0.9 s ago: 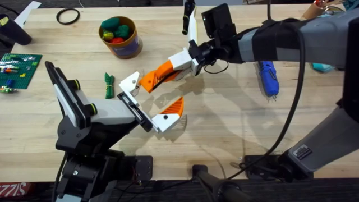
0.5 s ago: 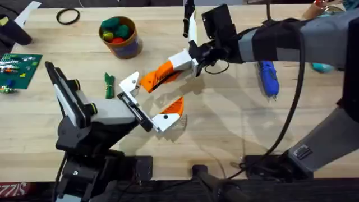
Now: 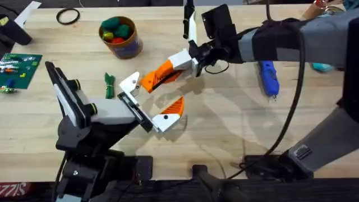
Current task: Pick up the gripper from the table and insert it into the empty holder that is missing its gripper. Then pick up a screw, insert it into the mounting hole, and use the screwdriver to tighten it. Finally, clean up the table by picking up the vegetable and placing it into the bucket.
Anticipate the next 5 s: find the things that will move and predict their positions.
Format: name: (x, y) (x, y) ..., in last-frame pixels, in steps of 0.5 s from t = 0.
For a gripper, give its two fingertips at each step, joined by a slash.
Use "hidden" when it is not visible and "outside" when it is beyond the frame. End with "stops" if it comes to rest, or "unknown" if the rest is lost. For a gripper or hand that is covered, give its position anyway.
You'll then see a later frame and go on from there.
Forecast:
orange gripper finger: (154, 80) (153, 79) (151, 78) (149, 78) (147, 78) (146, 78) (144, 77) (144, 79) (145, 81) (162, 97) (159, 91)
left gripper: (157, 69)/(183, 97) (157, 69)/(183, 96) (158, 69)/(182, 96) (159, 68)/(181, 94) (158, 67)/(180, 93) (157, 67)/(179, 93) (157, 66)/(178, 93) (158, 69)/(179, 95) (159, 72)/(181, 98) (180, 98)/(192, 127) (176, 91)/(191, 117)
right gripper: (155, 76)/(159, 82) (155, 75)/(159, 81) (152, 75)/(156, 81) (149, 75)/(153, 81) (146, 75)/(151, 81) (144, 75)/(149, 81) (142, 76)/(147, 82) (139, 80)/(144, 86) (135, 86)/(140, 90) (128, 91)/(146, 102) (143, 74)/(160, 93)

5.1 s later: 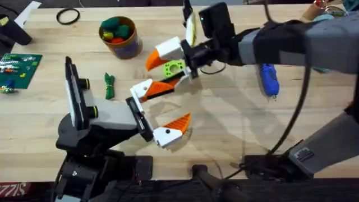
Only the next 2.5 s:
right gripper: (148, 70)/(163, 91) (154, 78)/(165, 90) (156, 82)/(164, 90) (159, 86)/(163, 90) (157, 86)/(160, 90) (154, 88)/(158, 92)

